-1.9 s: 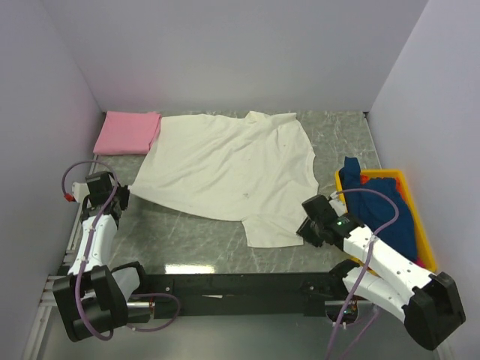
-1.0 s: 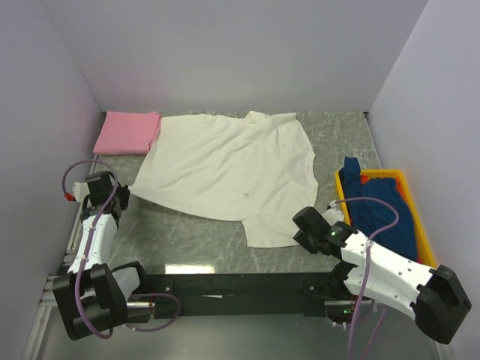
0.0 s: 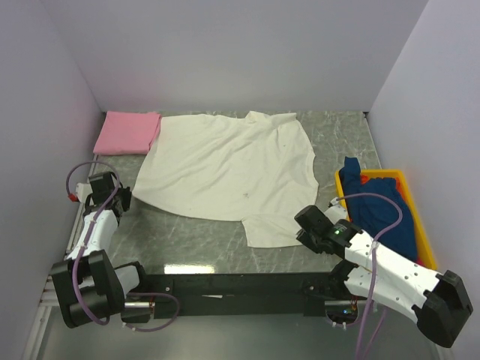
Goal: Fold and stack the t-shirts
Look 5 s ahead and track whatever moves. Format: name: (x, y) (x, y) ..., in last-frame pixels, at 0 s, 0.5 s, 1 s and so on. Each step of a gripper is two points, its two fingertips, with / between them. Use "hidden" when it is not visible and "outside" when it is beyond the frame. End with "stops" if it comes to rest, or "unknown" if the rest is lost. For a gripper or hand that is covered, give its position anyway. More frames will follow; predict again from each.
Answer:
white t-shirt: (233, 173) (233, 173) (233, 172) (232, 171) (231, 163) (230, 158) stops
robot's left gripper: (129, 194)/(129, 194) (129, 194)/(129, 194) (129, 193)/(129, 193) (130, 193)/(130, 193) (137, 176)/(137, 176) (137, 165)/(137, 165) (140, 158)/(140, 158) (143, 159)/(143, 159) (144, 160)/(144, 160) (145, 159)/(145, 159) (144, 162)/(148, 148)
robot's right gripper: (301, 238)/(307, 242) (297, 238)/(305, 244) (300, 240)/(300, 240) (303, 219)/(303, 219) (310, 179)/(310, 179) (305, 158)/(305, 158) (306, 152)/(306, 152) (307, 154)/(307, 154) (306, 148)/(306, 148) (306, 147)/(306, 147) (301, 143)/(306, 145)

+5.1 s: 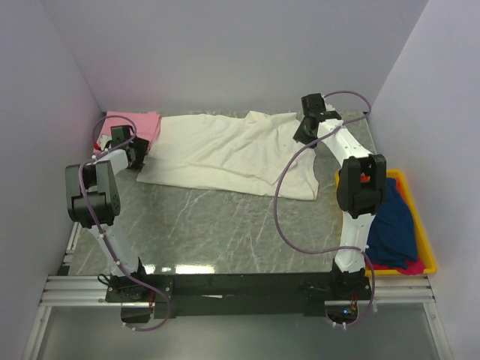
robot's left gripper: (144, 163)/(148, 146) (132, 169)/(136, 151) (136, 180)/(140, 164) (136, 180)/(141, 163) (138, 181)/(142, 164) (140, 183)/(144, 167) (140, 183)/(145, 166) stops
robot's right gripper: (299, 142)/(306, 146) (290, 166)/(296, 168) (273, 176)/(280, 179) (272, 177)/(277, 179) (271, 167)/(271, 167) (262, 152)/(262, 152) (254, 143)/(259, 144) (267, 160)/(273, 161) (273, 170)/(273, 170) (271, 166)/(271, 166) (263, 155)/(268, 156)

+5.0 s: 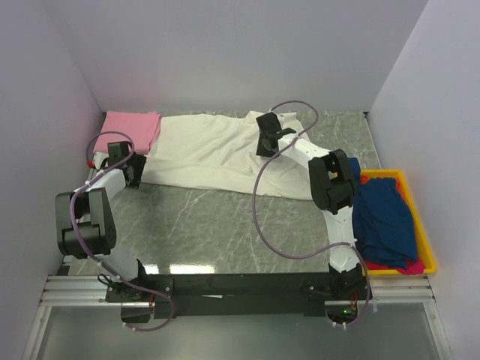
white t-shirt: (230, 155) (230, 155) (230, 155) (230, 155) (230, 155) (230, 155) (230, 156) (228, 168) (225, 187) (225, 192) (225, 192)
robot's left gripper: (140, 179)/(144, 162) (133, 183)/(138, 165) (139, 188)/(144, 173) (141, 180)/(144, 172) (142, 177)/(142, 177) (142, 177)/(142, 177) (142, 179)/(142, 179) (135, 200)/(135, 200) (128, 221)/(128, 219) (118, 203)/(127, 179) (133, 198)/(142, 180)
robot's right gripper: (262, 154)/(267, 155) (273, 150)/(280, 152) (293, 191)/(301, 194) (301, 196)/(309, 202) (301, 195)/(309, 202) (304, 198)/(311, 203) (309, 195)/(309, 195) (313, 204)/(313, 204) (316, 221)/(316, 222) (307, 199)/(320, 209) (283, 179)/(297, 186)

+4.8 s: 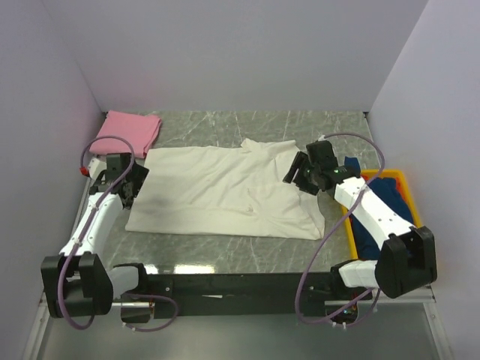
robot's left gripper: (131, 197)/(142, 175) (140, 180)/(140, 180) (155, 159)/(162, 151) (151, 144)/(157, 139) (153, 149)/(164, 141) (159, 148)/(159, 148) (157, 148)/(157, 148) (152, 147)/(160, 140) (157, 154)/(161, 150) (160, 152)/(160, 152) (162, 147)/(162, 147)
robot's right gripper: (285, 180)/(299, 187) (280, 183)/(294, 189) (285, 167)/(296, 173) (285, 150)/(295, 156) (277, 157)/(288, 162) (280, 170)/(288, 175) (283, 173)/(290, 179) (283, 174)/(291, 179) (284, 163)/(293, 169) (287, 134)/(300, 142) (292, 144)/(299, 149)

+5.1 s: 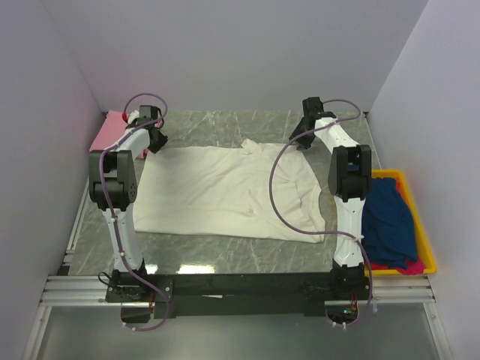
white t-shirt: (226, 193) (226, 193) (226, 193) (226, 193) (227, 192) (227, 192) (227, 192) (227, 193) (227, 197) (227, 202) (226, 204)
robot's left gripper: (159, 149)/(163, 146) (153, 152)/(159, 146) (155, 154)/(158, 150) (156, 153)/(156, 153) (152, 146)/(152, 146) (157, 152)/(165, 144) (163, 154)/(164, 154) (160, 154)/(160, 154) (157, 155)/(157, 155) (156, 155)/(156, 155) (154, 163)/(154, 163)
robot's right gripper: (291, 145)/(297, 148) (293, 146)/(293, 146) (293, 148)/(293, 148) (293, 145)/(293, 145) (296, 141)/(296, 141) (296, 142)/(296, 142) (294, 141)/(294, 141) (297, 151)/(297, 151) (302, 165)/(302, 165) (303, 178)/(303, 178) (304, 190)/(304, 190)

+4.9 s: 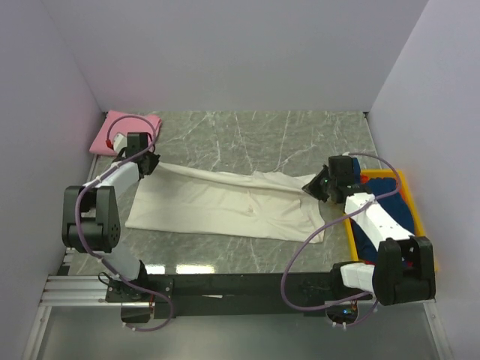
robot's left gripper: (155, 162)/(155, 162) (153, 173)/(153, 173) (140, 179)/(146, 167) (154, 164)/(157, 160) (156, 173)/(159, 169) (153, 186)/(155, 181) (148, 187)/(151, 183) (146, 192)/(149, 188) (146, 183)/(149, 177) (155, 175)/(160, 167) (158, 175)/(163, 169)
robot's right gripper: (304, 188)/(304, 188) (303, 199)/(303, 199) (298, 196)/(307, 203) (252, 170)/(258, 172) (228, 180)/(233, 181) (223, 181)/(228, 181) (219, 181)/(224, 181) (214, 186)/(218, 186) (209, 190)/(213, 190) (202, 200)/(205, 200) (202, 190)/(209, 189)

